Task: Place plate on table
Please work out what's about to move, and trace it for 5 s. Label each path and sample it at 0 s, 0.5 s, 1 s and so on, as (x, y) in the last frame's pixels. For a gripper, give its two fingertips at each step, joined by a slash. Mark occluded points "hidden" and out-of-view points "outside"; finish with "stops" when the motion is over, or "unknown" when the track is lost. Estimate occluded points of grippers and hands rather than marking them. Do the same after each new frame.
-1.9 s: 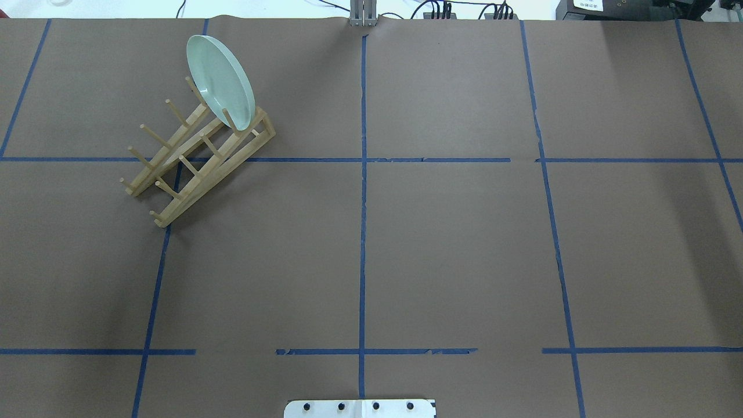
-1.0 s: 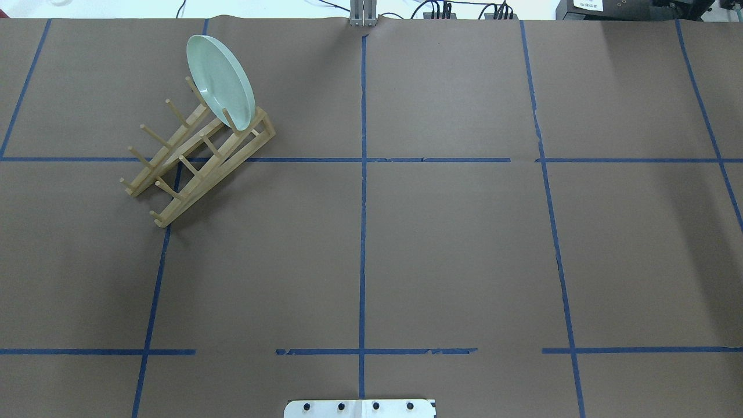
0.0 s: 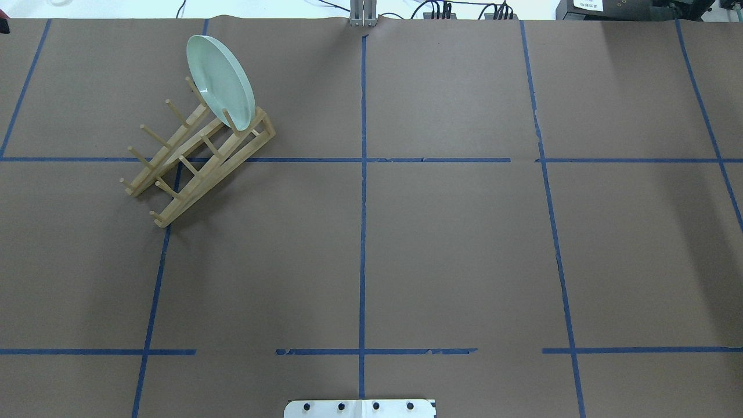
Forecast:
pale green plate: (221, 82) (221, 82) (221, 82) (221, 82) (219, 83) (217, 83) (211, 71) (196, 54) (168, 36) (187, 71) (225, 147)
robot's left gripper: outside/(26, 18) (121, 38)/outside (189, 75)/(205, 34) (217, 77)/(232, 45) (229, 69)/(235, 59) (228, 62)/(230, 59) (218, 42)/(219, 40) (192, 20)/(193, 19) outside (206, 30)/(207, 29) (274, 146)/(276, 146)

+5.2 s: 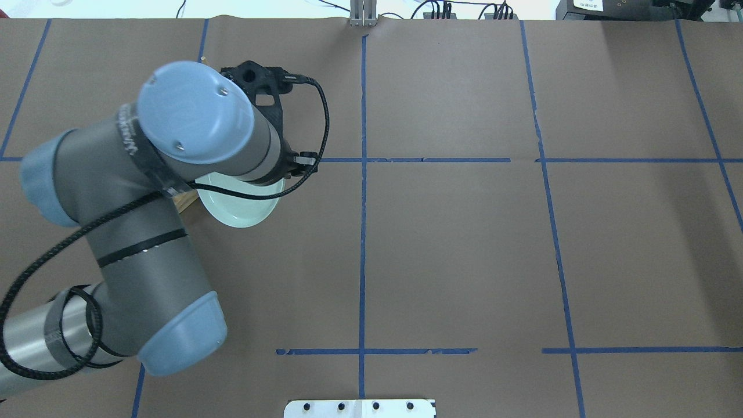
pale green plate: (240, 179) (251, 201) (266, 228) (274, 244) (273, 252) stops
robot's left gripper: (285, 173)/(287, 173) (297, 224)/(298, 224) (304, 249)/(306, 250) (293, 234)/(334, 249) (234, 143)/(288, 151) (47, 66)/(104, 77) outside outside outside stops

